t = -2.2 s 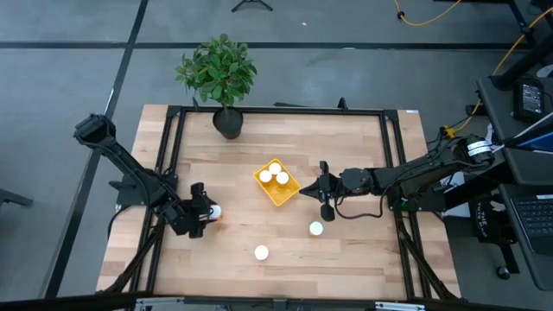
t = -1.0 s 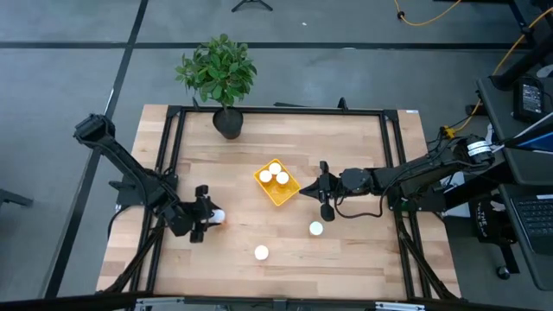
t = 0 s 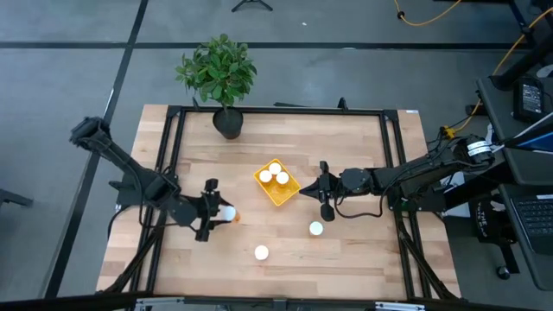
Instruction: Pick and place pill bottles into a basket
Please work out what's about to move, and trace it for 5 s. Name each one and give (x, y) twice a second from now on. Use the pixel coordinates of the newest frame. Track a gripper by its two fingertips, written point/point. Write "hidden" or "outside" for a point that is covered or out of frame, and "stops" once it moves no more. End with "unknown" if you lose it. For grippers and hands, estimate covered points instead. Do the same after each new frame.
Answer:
orange pill bottle with white cap: (231, 214) (249, 199) (264, 190) (268, 187) (270, 187) stops
robot's left gripper: (233, 208)/(231, 221) (250, 189)/(249, 202) (268, 183)/(267, 195) (272, 177)/(271, 190) (274, 181)/(273, 193) (273, 181)/(272, 192) (273, 182)/(273, 193) (273, 180)/(273, 193) (273, 180)/(272, 193) (270, 183)/(267, 197) (250, 193)/(248, 201)

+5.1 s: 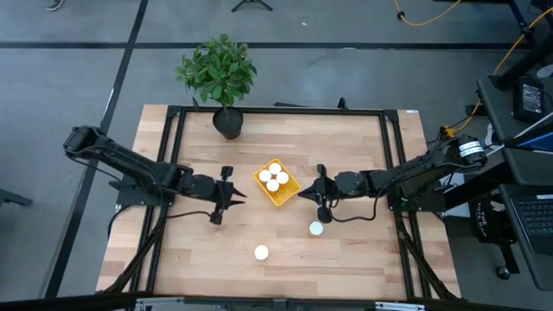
robot's left gripper: (246, 197)/(245, 202) (237, 207)/(237, 207) stops
robot's right gripper: (298, 196)/(298, 195) (298, 196)/(298, 195) (298, 196)/(298, 195) (298, 206)/(298, 194) (300, 218)/(298, 198) (314, 230)/(315, 210) (324, 242)/(328, 222) (325, 241)/(329, 223) (321, 235)/(324, 217) (315, 240)/(317, 222) (311, 241)/(312, 222)

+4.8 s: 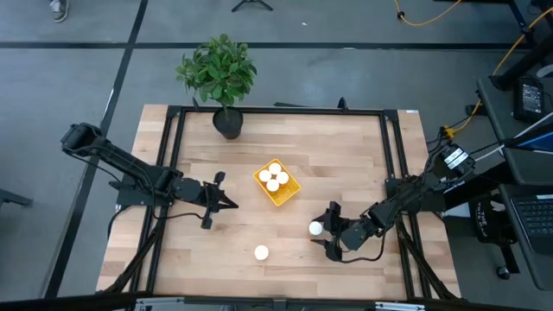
orange pill bottle with white cap: (315, 230) (315, 230) (315, 230) (314, 230) (312, 226) (307, 214) (302, 202) (297, 189) (295, 187) stops
robot's right gripper: (311, 240)/(313, 222) (312, 239)/(314, 221) (312, 237)/(313, 223) (311, 237)/(312, 224) (309, 234)/(309, 222) (305, 222)/(305, 209) (295, 199)/(297, 186) (293, 190)/(296, 178) (291, 192)/(294, 180) stops

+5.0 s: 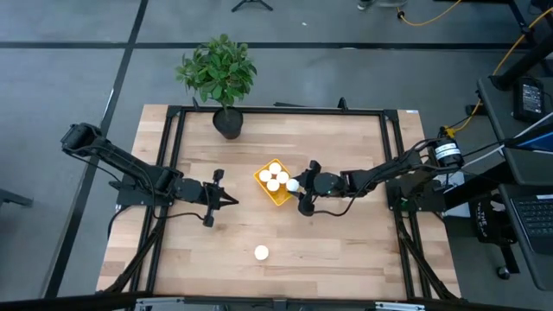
robot's left gripper: (239, 202)/(239, 203) (239, 202)/(239, 203) (239, 202)/(239, 203) (239, 202)/(239, 203) (239, 202)/(239, 203) (239, 202)/(239, 203) (239, 203)/(239, 203) (239, 202)/(239, 204) (241, 187)/(240, 202) (241, 192)/(240, 209) (248, 218)/(245, 236)
robot's right gripper: (289, 191)/(292, 180) (289, 193)/(291, 182) (289, 195)/(291, 183) (289, 195)/(291, 183) (289, 195)/(291, 182) (289, 196)/(291, 181) (292, 188)/(295, 173) (300, 188)/(300, 187) (303, 190)/(303, 190) (303, 191)/(303, 191) (307, 204)/(307, 204)

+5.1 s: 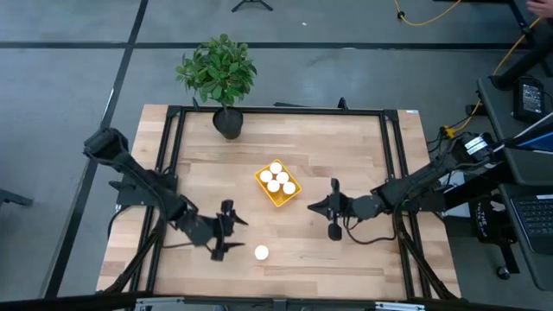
orange pill bottle with white cap: (262, 253) (262, 253) (262, 253) (262, 251) (262, 250) (263, 247) (263, 248) (262, 249) (263, 247) (269, 228) (274, 211)
robot's left gripper: (248, 224)/(245, 242) (257, 242)/(255, 261) (260, 242)/(260, 260) (263, 240)/(262, 258) (264, 241)/(263, 258) (265, 238)/(264, 254) (265, 241)/(264, 253) (265, 241)/(264, 254) (266, 243)/(263, 257) (270, 226)/(267, 239) (277, 203)/(276, 216)
robot's right gripper: (308, 207)/(308, 207) (312, 216)/(312, 215) stops

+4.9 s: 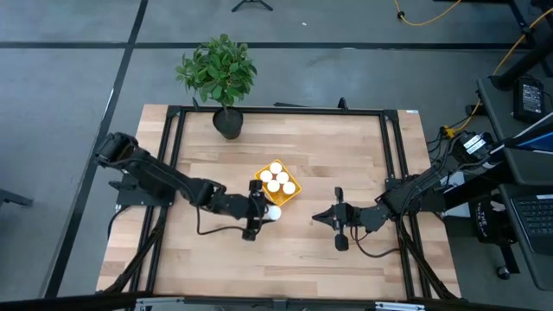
orange pill bottle with white cap: (273, 213) (276, 200) (277, 192) (276, 194) stops
robot's left gripper: (276, 207)/(275, 221) (279, 188)/(279, 201) (279, 184)/(279, 197) (280, 187)/(280, 200) (279, 189)/(279, 201) (281, 191)/(281, 202) (281, 191)/(281, 202) (281, 191)/(281, 202) (281, 190)/(281, 202) stops

